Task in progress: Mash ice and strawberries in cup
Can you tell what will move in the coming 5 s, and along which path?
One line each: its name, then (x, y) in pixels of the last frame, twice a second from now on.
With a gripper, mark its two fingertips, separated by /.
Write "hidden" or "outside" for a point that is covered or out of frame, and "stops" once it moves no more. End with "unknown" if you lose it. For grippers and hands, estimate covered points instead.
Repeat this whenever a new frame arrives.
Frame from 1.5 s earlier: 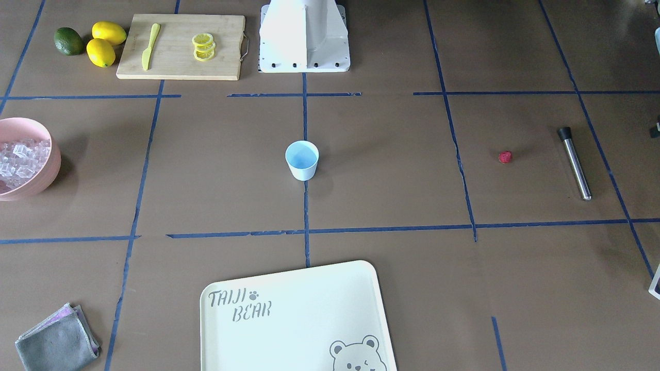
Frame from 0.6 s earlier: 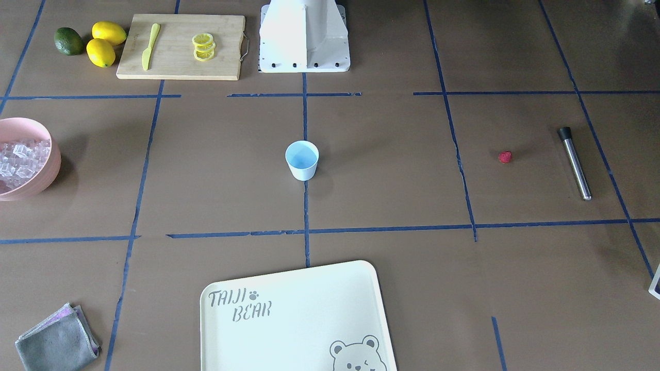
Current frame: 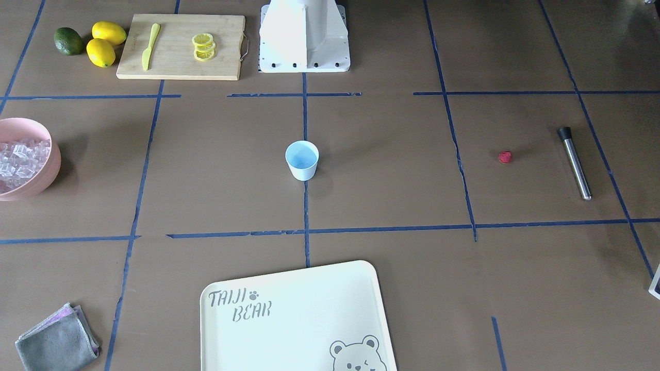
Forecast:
clear ice cube: (25, 150) (25, 150) (25, 150) (26, 150) (27, 149) (38, 144) (77, 127) (147, 109) (222, 112) (276, 123) (302, 139)
robot's right gripper: outside (10, 141)/outside (27, 147)/outside (40, 147)/(9, 140) (36, 148)/(20, 144) (35, 146)/(27, 144) (53, 125)/(44, 125) (154, 103)/(147, 103) (268, 101)/(260, 101) (307, 119)/(299, 118) (307, 135)/(300, 134)

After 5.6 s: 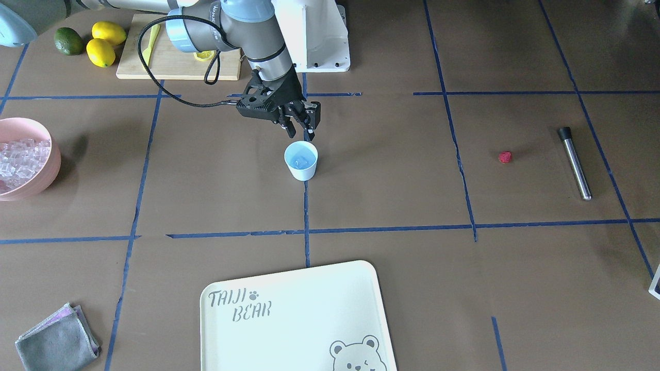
clear ice cube: (15, 156) (15, 156) (15, 156) (15, 156) (15, 156) (15, 156) (15, 156) (15, 156) (20, 152) (49, 143) (151, 131)
robot's right gripper: (311, 138)/(295, 136) (300, 140)/(268, 135) (178, 148)/(142, 147) (55, 152)/(11, 155) (14, 153)/outside (15, 154)/outside (26, 154)/outside (24, 153)/outside (20, 154)/(10, 156) (57, 137)/(48, 139) (169, 127)/(161, 128)

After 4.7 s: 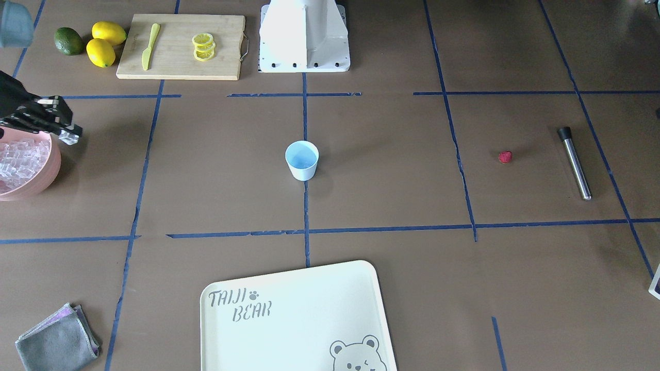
clear ice cube: (69, 137) (226, 126) (286, 134) (299, 143) (301, 151) (303, 158) (303, 161) stops
robot's right gripper: (98, 132)/(90, 134) (238, 124)/(229, 124) (314, 144)/(305, 143) (316, 159)/(307, 157) (310, 158)/(302, 156) (316, 155)/(299, 151) (295, 136)/(261, 130) (155, 139)/(118, 136) (27, 139)/outside outside outside

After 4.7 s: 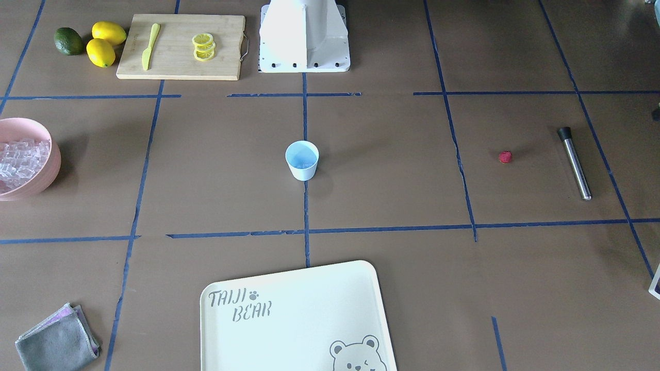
clear ice cube: (13, 168) (13, 168) (13, 168) (13, 168) (13, 168) (13, 168) (13, 168) (13, 168) (50, 157) (126, 134) (186, 129)
robot's right gripper: outside outside outside (3, 145)/outside (12, 148)/outside (24, 157)/outside (27, 161)/outside (18, 164)/(4, 165) (24, 157)/(14, 159) (108, 128)/(99, 128) (245, 114)/(236, 113)

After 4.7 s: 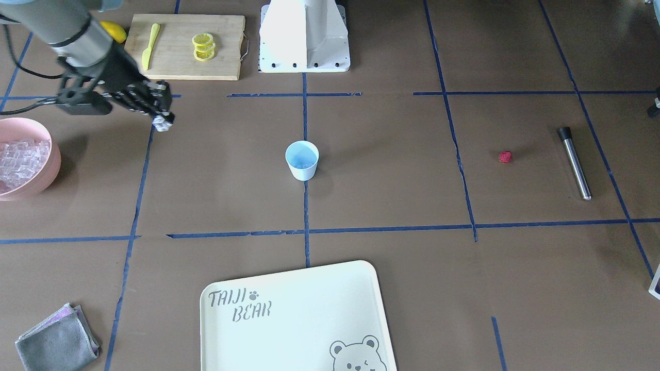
clear ice cube: (162, 123) (208, 135) (255, 148) (301, 160) stops
robot's left gripper: outside/(652, 116) outside/(648, 111) outside/(648, 111) outside/(646, 112) outside/(639, 114) (641, 132)/(603, 123) (609, 139)/(573, 133) (557, 144)/(523, 144) (533, 153)/(499, 154) (525, 155)/(492, 157) (520, 156)/(487, 157)
robot's right gripper: (175, 120)/(166, 120) (283, 117)/(275, 116) (304, 137)/(296, 135) (311, 140)/(295, 138) (316, 142)/(282, 137) (272, 145)/(234, 137) (180, 156)/(138, 151) (118, 159)/(72, 156) (108, 163)/(62, 160) (107, 165)/(61, 163) (107, 168)/(61, 165)

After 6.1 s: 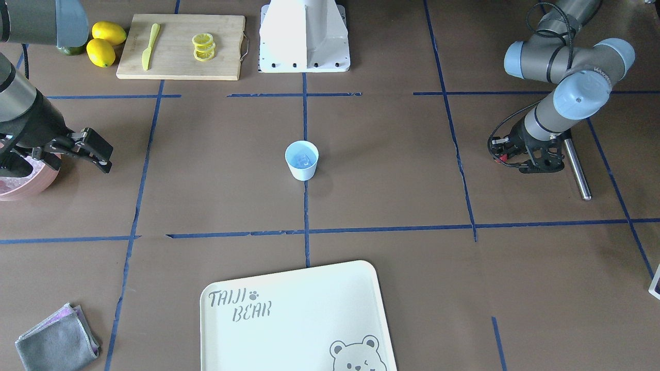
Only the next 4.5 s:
red strawberry: (503, 157) (449, 155) (395, 153) (349, 153) (332, 158) (314, 164) (304, 167) stops
robot's left gripper: (507, 158)/(493, 159) (498, 159)/(487, 159) (440, 160)/(428, 160) (345, 151)/(333, 151) (312, 152)/(299, 153) (308, 152)/(293, 152) (340, 162)/(308, 163) (468, 195)/(435, 192) (613, 215)/(580, 211) (625, 207)/(595, 210)
robot's right gripper: (109, 168)/(62, 166) (110, 167)/(63, 165) (103, 166)/(57, 164) (89, 168)/(41, 167) (77, 168)/(29, 168) (76, 169)/(28, 169) (73, 170)/(25, 169) (26, 170)/outside outside outside

